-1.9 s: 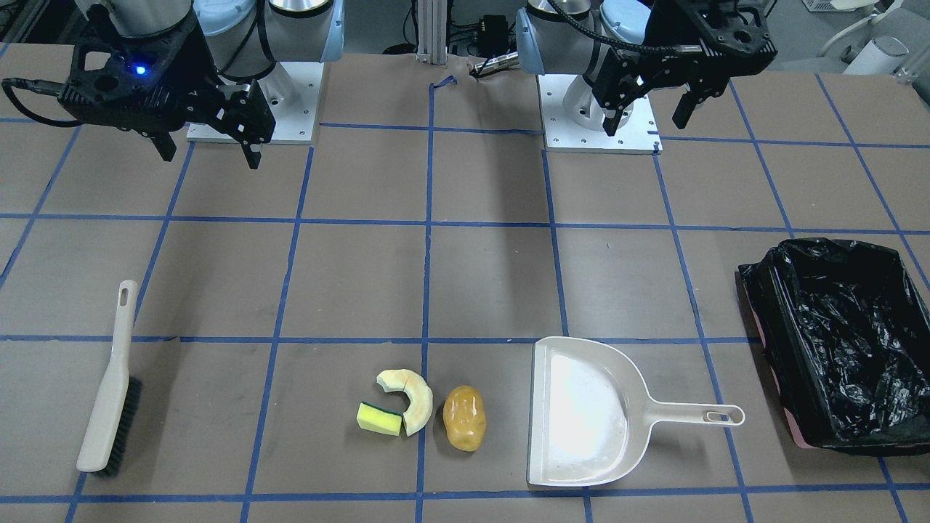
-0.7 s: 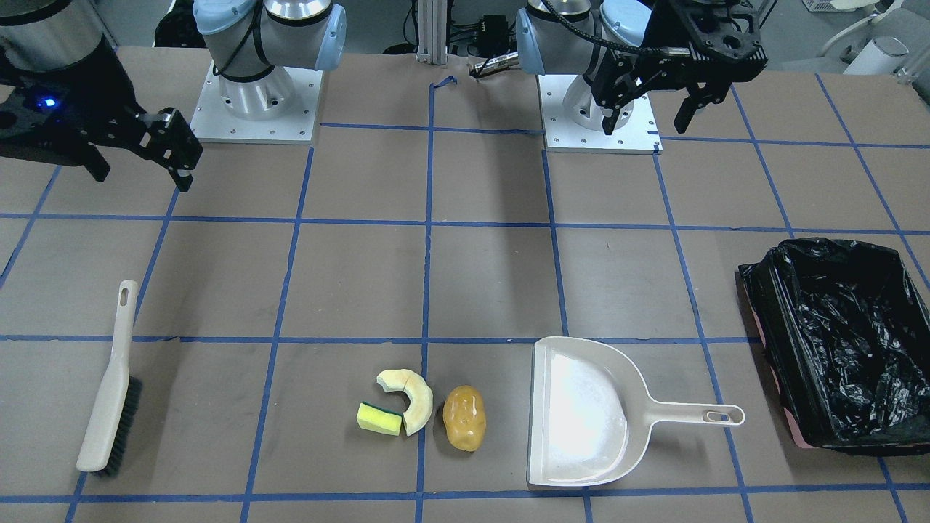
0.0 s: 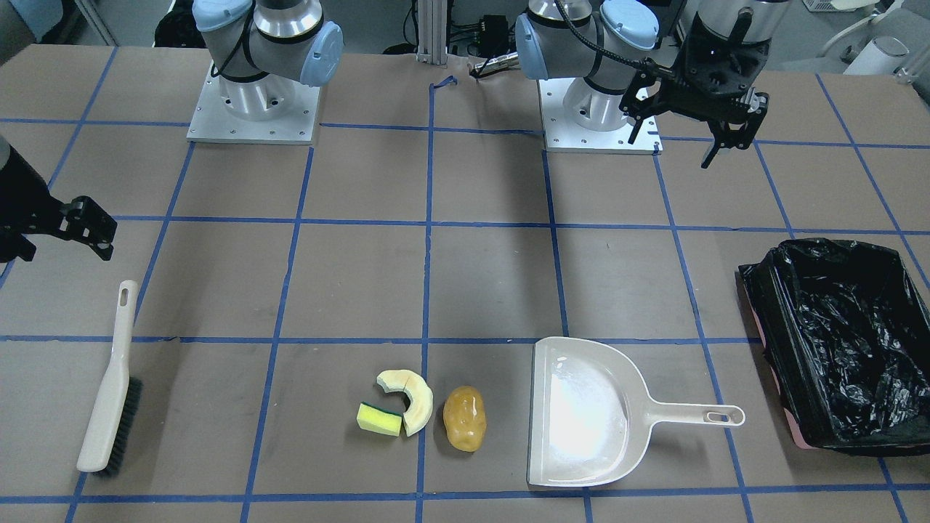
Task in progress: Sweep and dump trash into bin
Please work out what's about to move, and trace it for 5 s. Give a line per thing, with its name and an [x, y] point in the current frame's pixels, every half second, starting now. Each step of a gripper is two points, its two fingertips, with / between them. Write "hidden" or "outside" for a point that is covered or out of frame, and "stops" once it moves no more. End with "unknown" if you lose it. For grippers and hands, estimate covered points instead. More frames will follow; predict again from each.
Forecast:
white hand brush: [110, 392] [110, 392] [110, 392] [110, 392] [110, 392] [110, 392] [112, 394] [124, 401] [135, 408] [203, 411] [277, 402]
robot's left gripper: [697, 164]/[631, 141] [714, 208]/[659, 167] [734, 292]/[699, 239] [730, 362]/[713, 302] [725, 405]/[710, 341] [732, 413]/[717, 351] [723, 428]/[708, 367] [719, 429]/[706, 371] [718, 431]/[705, 374] [712, 436]/[699, 378] [708, 441]/[696, 384]
robot's right gripper: [108, 257]/[37, 257] [124, 291]/[58, 295] [142, 307]/[82, 312] [158, 308]/[107, 311] [155, 310]/[109, 311] [149, 313]/[118, 313] [143, 314]/[122, 314] [138, 315]/[122, 315] [163, 327]/[147, 327] [245, 330]/[229, 329] [310, 321]/[294, 320]

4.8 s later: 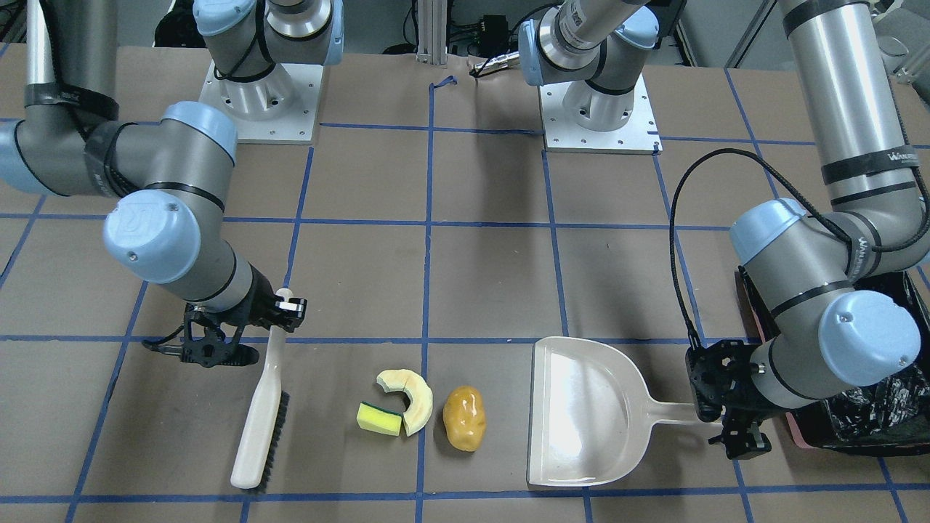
white hand brush: [266, 404] [301, 398] [337, 392] [377, 393] [422, 399] [459, 404] [489, 406] [516, 402] [538, 389] [561, 377] [517, 379]
yellow-green sponge: [379, 420] [381, 420] [383, 421] [407, 424] [453, 430] [489, 431] [518, 427] [537, 422] [536, 416] stops
pale curved fruit slice: [410, 398] [410, 398] [410, 398] [431, 401] [474, 406] [520, 404] [568, 396] [599, 391] stops
brown potato: [464, 418] [464, 418] [464, 418] [481, 424] [517, 435] [546, 443] [571, 447] [588, 451] [590, 454] stops
robot's left gripper: [709, 441]/[697, 384] [704, 439]/[693, 388] [702, 440]/[691, 389] [697, 431]/[691, 403] stops
robot's right gripper: [294, 324]/[278, 323] [341, 314]/[326, 313] [372, 305]/[358, 304] [404, 305]/[389, 303] [452, 315]/[437, 313] [489, 316]/[474, 314] [521, 320]/[506, 318] [549, 323]/[534, 320] [581, 312]/[566, 309] [594, 289]/[577, 286] [570, 288]/[554, 284]

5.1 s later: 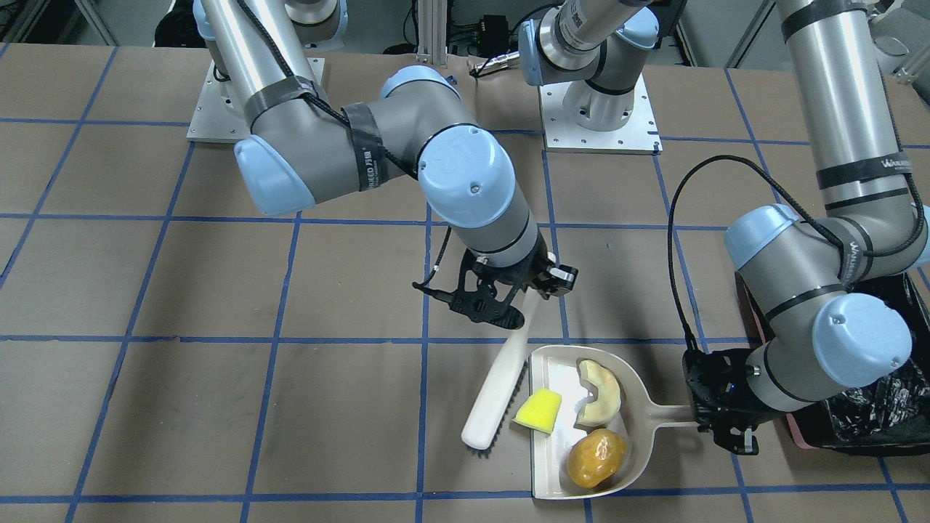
white hand brush: [503, 381] [440, 390] [402, 398] [381, 406] [367, 412] [413, 403] [458, 394] [495, 388] [526, 383] [554, 375] [578, 360]
yellow-green sponge: [538, 411] [534, 410] [533, 410] [533, 410] [533, 410] [533, 410] [533, 410] [542, 409] [557, 409] stops
robot's right gripper: [549, 291]/[534, 286] [473, 300]/[457, 295] [444, 306]/[428, 301] [405, 317]/[389, 313] [405, 315]/[390, 311] [446, 307]/[431, 303] [499, 311]/[484, 307] [534, 309]/[519, 304] [564, 306]/[549, 302] [595, 295]/[580, 290] [623, 277]/[608, 272]

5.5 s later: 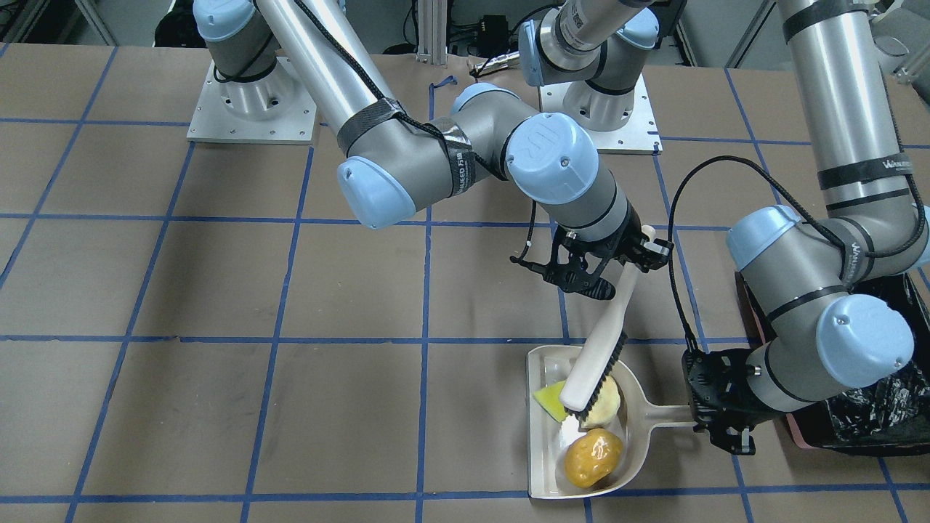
white hand brush: [603, 344] [546, 351] [484, 358] [346, 366] [207, 374] [136, 381] [90, 387] [99, 388] stops
white dustpan: [597, 420] [612, 415] [630, 406] [711, 343] [791, 280] [849, 252] [898, 239] [921, 260] [924, 274] [924, 291] [925, 302]
yellow-green sponge: [557, 400] [573, 396] [593, 389] [673, 329] [753, 269] [817, 242] [872, 227] [904, 246] [909, 257] [906, 275] [896, 295]
pale curved fruit slice: [600, 395] [612, 388] [628, 378] [708, 319] [787, 259] [855, 232] [908, 215] hidden hidden hidden hidden
brown potato: [593, 458] [608, 452] [627, 443] [708, 379] [790, 315] [850, 283] [898, 265] [906, 282] [901, 291] [902, 308] [903, 317]
robot's left gripper: [694, 429]/[689, 408] [695, 429]/[691, 408] [720, 419]/[714, 398] [779, 380]/[774, 359] [889, 316]/[884, 296] outside outside outside outside outside outside
robot's right gripper: [650, 262]/[634, 258] [627, 273]/[611, 268] [534, 270]/[518, 265] [385, 275]/[368, 271] [241, 285]/[223, 283] [139, 293]/[121, 292] [125, 304]/[107, 304] [130, 307]/[114, 307] [131, 315]/[114, 314] [129, 319]/[112, 318] [127, 322]/[109, 322]

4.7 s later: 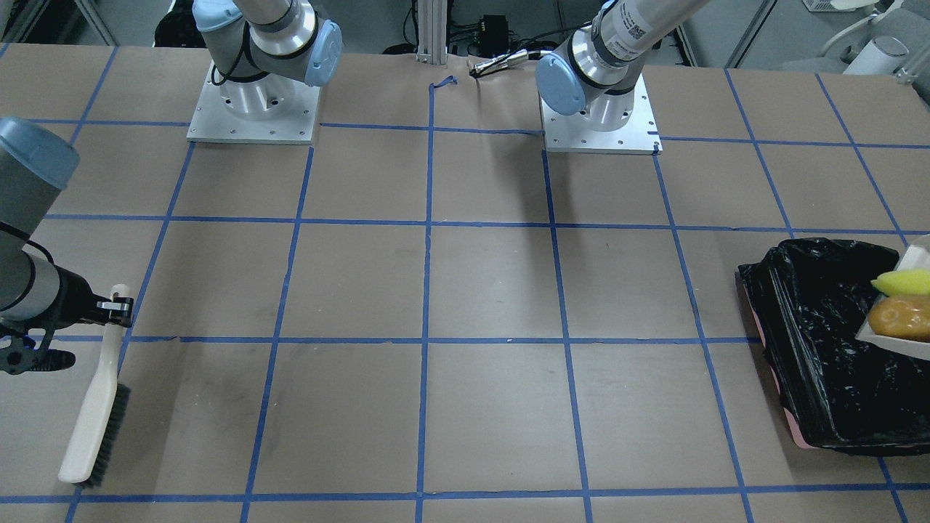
white hand brush: [99, 400] [103, 391] [108, 383] stops
white dustpan: [924, 298] [925, 306] [925, 314] [920, 318] [894, 310] [868, 302] [832, 302] [749, 338] [693, 372] [662, 402] [644, 422]
yellow-green sponge: [902, 283] [891, 304] [879, 325] [870, 341] hidden hidden hidden hidden hidden hidden hidden
brown potato: [904, 317] [902, 317] [900, 317] [898, 317] hidden hidden hidden [804, 312] stops
robot's left gripper: outside outside outside outside outside outside outside [885, 361]/[879, 338] [808, 379]/[800, 356] [780, 391]/[770, 369] [757, 401]/[746, 379]
robot's right gripper: [129, 320]/[113, 319] [132, 322]/[101, 322] [130, 327]/[87, 325] [97, 322]/[28, 318] [74, 271]/outside [172, 244]/[94, 229] [232, 234]/[158, 226] [254, 221]/[182, 219] [244, 214]/[169, 209] stops

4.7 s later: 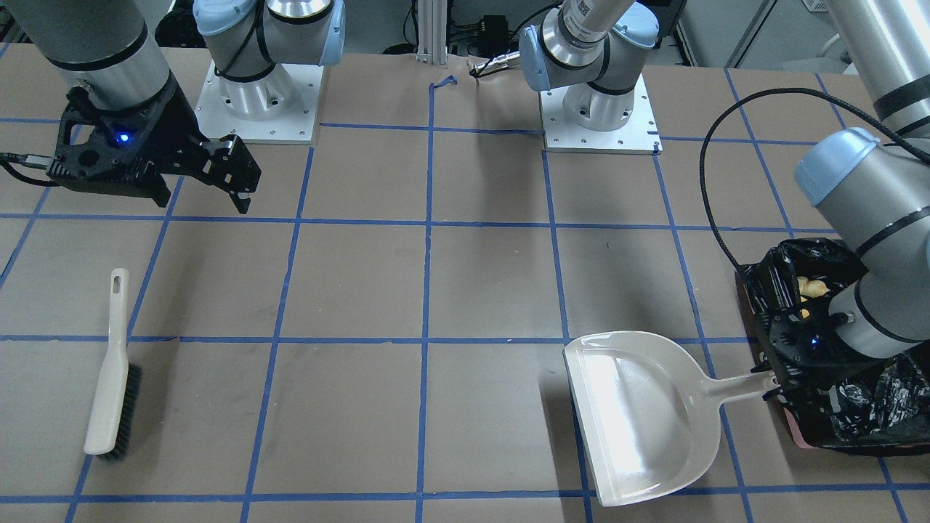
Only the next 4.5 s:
white dustpan: [650, 414] [640, 428] [622, 427] [603, 423] stops
robot's left gripper: [767, 396]/[757, 373] [751, 406]/[740, 384] [729, 418]/[721, 396] [708, 429]/[702, 407] [695, 426]/[690, 404] [709, 447]/[694, 385] [733, 411]/[704, 345] [726, 332]/[673, 271] [690, 226]/[622, 187] [681, 184]/[612, 166]

